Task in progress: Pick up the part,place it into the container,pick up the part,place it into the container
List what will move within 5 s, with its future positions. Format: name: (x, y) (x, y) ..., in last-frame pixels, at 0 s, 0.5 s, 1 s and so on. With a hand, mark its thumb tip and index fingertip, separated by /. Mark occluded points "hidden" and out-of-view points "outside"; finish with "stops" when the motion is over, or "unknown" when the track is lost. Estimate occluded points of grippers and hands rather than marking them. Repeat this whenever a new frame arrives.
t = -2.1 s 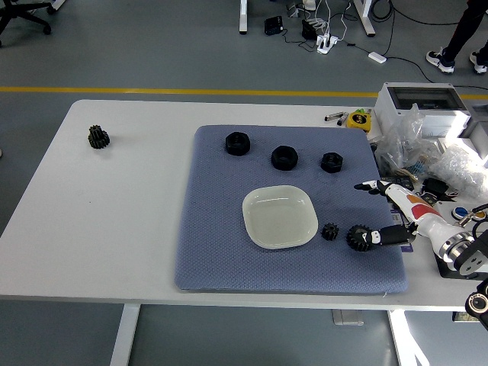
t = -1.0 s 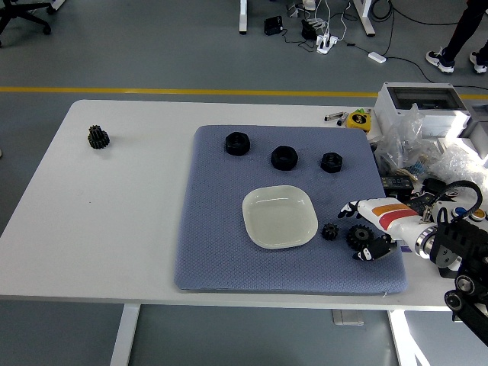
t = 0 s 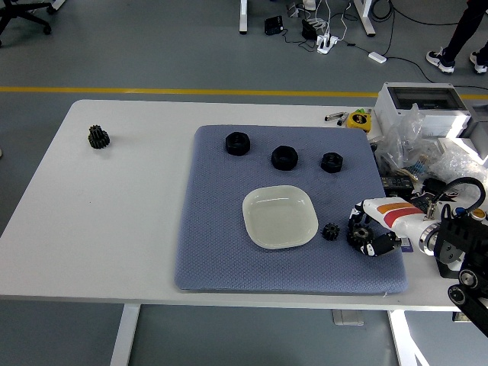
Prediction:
large black gear: (360, 236) (359, 236) (360, 236) (361, 235) (357, 229) (334, 220) (289, 216) (274, 216) (284, 223) stops
white five-fingered robot hand: (361, 246)/(350, 228) (354, 251)/(344, 219) (354, 254)/(345, 220) (354, 250)/(351, 225) (349, 244)/(346, 220) (327, 237)/(320, 212) (285, 233)/(275, 208) (270, 232)/(258, 205) (279, 238)/(258, 194) (283, 220)/(264, 162) (322, 222)/(309, 183)

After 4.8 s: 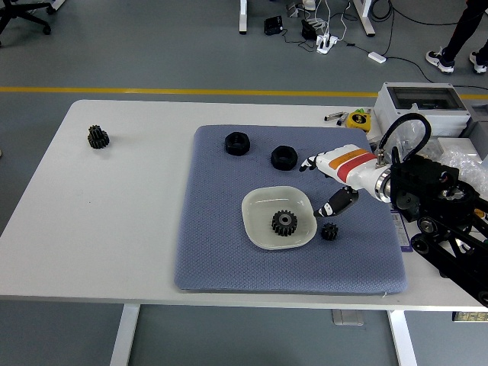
small black gear: (330, 231) (330, 231) (330, 231) (330, 231) (332, 230) (329, 218) (300, 213) (283, 218) (282, 215) (284, 215) (287, 217)
white five-fingered robot hand: (314, 214)/(300, 170) (333, 233)/(323, 202) (327, 245)/(319, 219) (327, 240)/(321, 223) (329, 239)/(324, 223) (326, 228)/(321, 212) (300, 225)/(291, 207) (285, 231)/(273, 213) (283, 227)/(272, 209) (284, 227)/(274, 209) (287, 228)/(278, 212)

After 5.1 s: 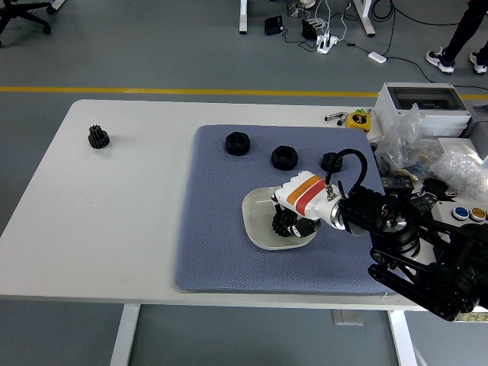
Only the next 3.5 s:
white five-fingered robot hand: (288, 228)/(279, 212) (285, 228)/(275, 213) (274, 217)/(266, 198) (272, 197)/(276, 160) (302, 179)/(296, 142) (354, 168)/(340, 140) (396, 172)/(388, 148) (408, 184)/(393, 156)

